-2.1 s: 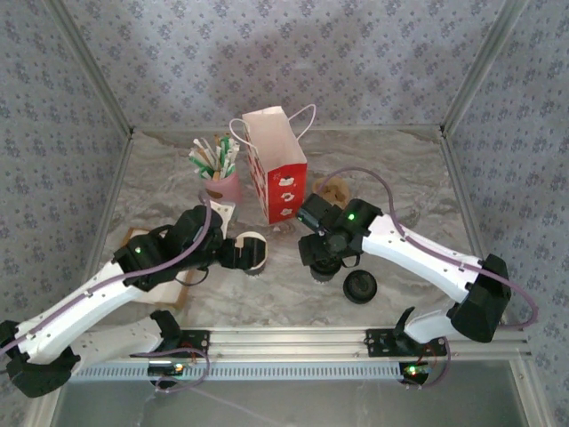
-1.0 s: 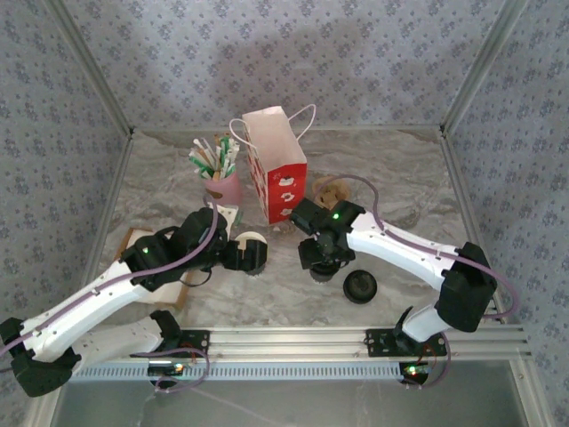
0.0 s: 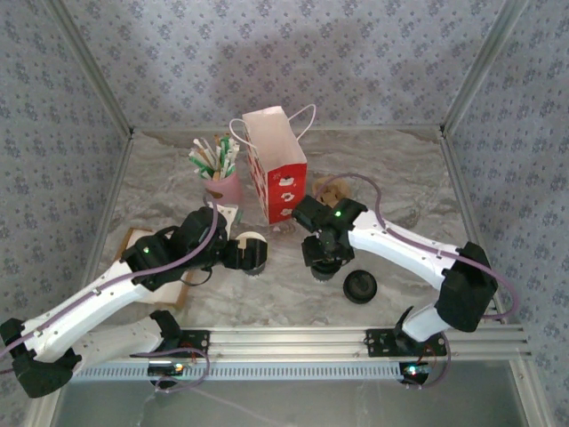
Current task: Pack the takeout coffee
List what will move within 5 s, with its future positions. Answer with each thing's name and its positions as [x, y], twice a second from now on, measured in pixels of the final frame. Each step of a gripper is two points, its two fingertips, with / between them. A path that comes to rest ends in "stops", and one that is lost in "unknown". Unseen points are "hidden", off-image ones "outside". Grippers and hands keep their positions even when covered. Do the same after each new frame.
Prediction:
black lidded coffee cup: [325, 264] [340, 250] [387, 231] [415, 230] [419, 233] stops
stack of paper cups: [252, 254] [252, 254] [252, 254] [252, 254] [252, 254] [252, 254] [252, 254] [241, 255] [225, 257] [214, 260] [213, 260]
robot's left gripper: [233, 244]/[264, 248] [238, 245]/[269, 249] [264, 239]/[294, 248] [287, 240]/[317, 252] [299, 249]/[323, 259] [290, 256]/[306, 264] [283, 261]/[291, 265] [271, 261]/[278, 265] [253, 263]/[261, 267] [246, 263]/[255, 266] [259, 231]/[283, 236]
robot's right gripper: [314, 259]/[338, 255] [327, 244]/[352, 243] [383, 220]/[408, 226] [411, 218]/[435, 229] [411, 218]/[438, 232] [413, 207]/[445, 225] [408, 196]/[441, 214] [391, 197]/[425, 212] [373, 199]/[408, 211] [348, 204]/[382, 209] [334, 217]/[367, 219]

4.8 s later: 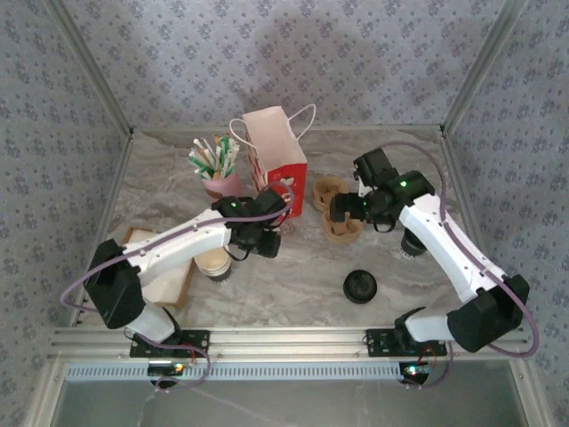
robot's left gripper: [256, 245]/[271, 249] [251, 221]/[283, 226] [239, 218]/[271, 220] [235, 216]/[266, 216] stops
robot's right gripper: [337, 215]/[372, 216] [324, 208]/[354, 211] [324, 202]/[345, 203] [327, 205]/[345, 203] stops

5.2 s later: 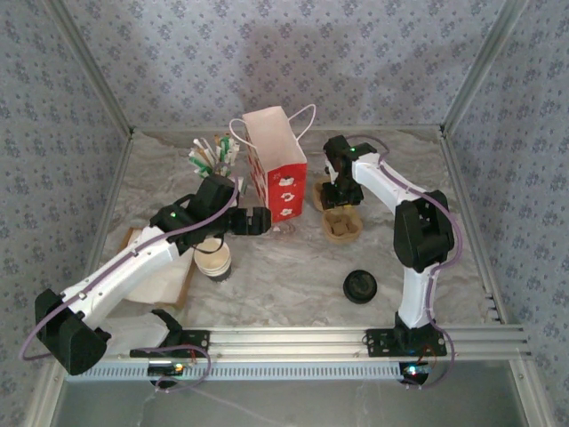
red and white paper bag: [276, 166] [276, 166] [276, 166] [276, 166] [276, 166] [276, 166] [276, 166] [276, 166] [269, 179] [267, 200] [274, 221]
brown pulp cup carrier: [337, 208] [338, 207] [338, 206] [340, 203] [344, 197] [352, 195] [360, 193] [362, 193] [365, 191] [371, 188] [372, 183]
robot's left gripper: [235, 218]/[266, 218] [243, 221]/[268, 220] [283, 240]/[304, 241] [291, 238]/[308, 238] [265, 216]/[297, 217] [214, 174]/[250, 168] [222, 143]/[244, 135] [241, 130]/[243, 129] [245, 136]/[245, 136] [247, 155]/[247, 155] [269, 176]/[269, 176]
robot's right gripper: [329, 208]/[345, 206] [330, 209]/[343, 207] [331, 208]/[342, 207] [334, 204]/[346, 203] [337, 198]/[350, 197] [347, 192]/[360, 192] [353, 195]/[367, 195] [355, 194]/[368, 195] [357, 192]/[371, 193] [362, 188]/[376, 189] [375, 180]/[390, 181]

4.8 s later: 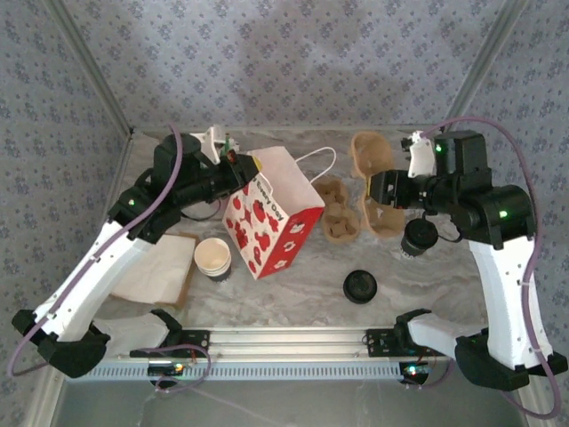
red and white paper bag: [272, 213] [277, 233] [271, 236] [260, 239] [256, 239] stops
brown pulp cup carrier: [377, 185] [364, 179] [327, 224] [308, 270] [297, 311] [285, 330] [285, 330] [287, 330] [292, 328] [302, 300] [315, 266]
robot's left gripper: [259, 165]/[259, 165] [268, 194]/[268, 194] [244, 210]/[244, 210] [222, 223]/[222, 223] [208, 233]/[208, 233] [198, 242]/[218, 230] [188, 242]/[213, 229] [182, 247]/[208, 233] [182, 247]/[209, 234] [178, 241]/[204, 230] [194, 225]/[218, 222]
robot's right gripper: [371, 185]/[386, 186] [360, 174]/[373, 175] [322, 178]/[335, 178] [331, 186]/[347, 187] [340, 218]/[356, 219] [321, 288]/[339, 285] [306, 312]/[331, 299] [293, 325]/[319, 305] [301, 320]/[319, 308] [315, 294]/[333, 289] [331, 267]/[344, 270]

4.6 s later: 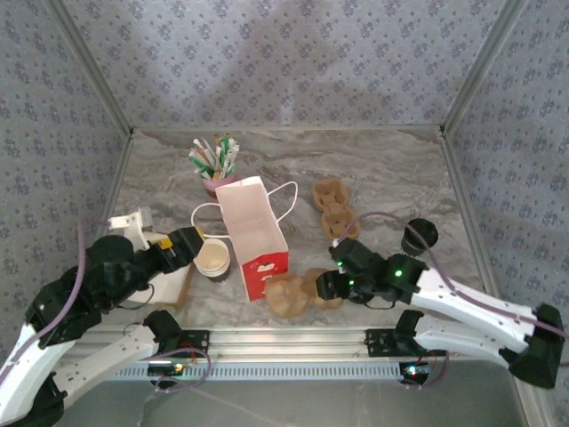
red and white paper bag: [255, 238] [256, 237] [257, 237] [258, 236] [258, 236] [258, 236] [256, 235] [252, 234] [246, 235] stops
brown pulp cup carrier: [304, 293] [318, 259] [331, 225] [343, 199] [345, 202] [347, 206] [331, 226] [319, 244] [313, 256] [311, 265] [312, 267]
robot's left gripper: [175, 239]/[202, 230] [202, 221]/[225, 219] [267, 208]/[286, 217] [327, 200]/[342, 212] [346, 196]/[348, 199] [352, 202]/[353, 204] [342, 225]/[343, 226] [333, 244]/[334, 245] [325, 257]/[326, 259] [321, 262]/[326, 278] [327, 241]/[343, 270]
robot's right gripper: [320, 288]/[337, 285] [333, 259]/[345, 263] [343, 221]/[348, 232] [348, 206]/[350, 219] [348, 206]/[349, 220] [367, 214]/[382, 239] [390, 226]/[411, 254] [390, 223]/[411, 252] [390, 222]/[411, 250] [387, 223]/[408, 250] [364, 225]/[388, 245]

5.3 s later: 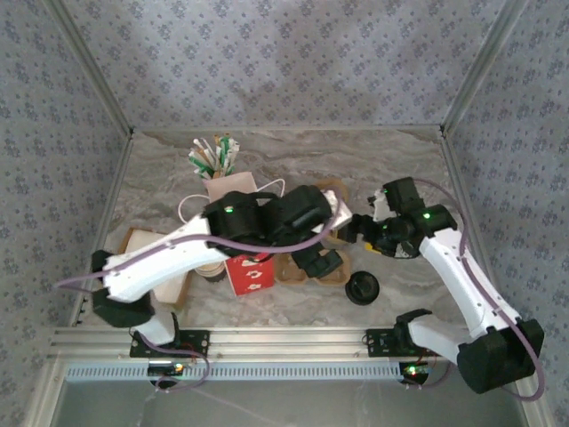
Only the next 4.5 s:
robot's left gripper: [310, 221]/[334, 256] [230, 215]/[263, 231] [215, 222]/[248, 231] [215, 220]/[247, 227] stops
robot's right gripper: [339, 236]/[365, 246] [309, 266]/[334, 251] [314, 272]/[325, 254] [309, 275]/[315, 258] [308, 274]/[313, 259] [310, 273]/[315, 257] [309, 272]/[314, 258] [311, 270]/[316, 260] [315, 266]/[323, 256] [308, 257]/[321, 250]

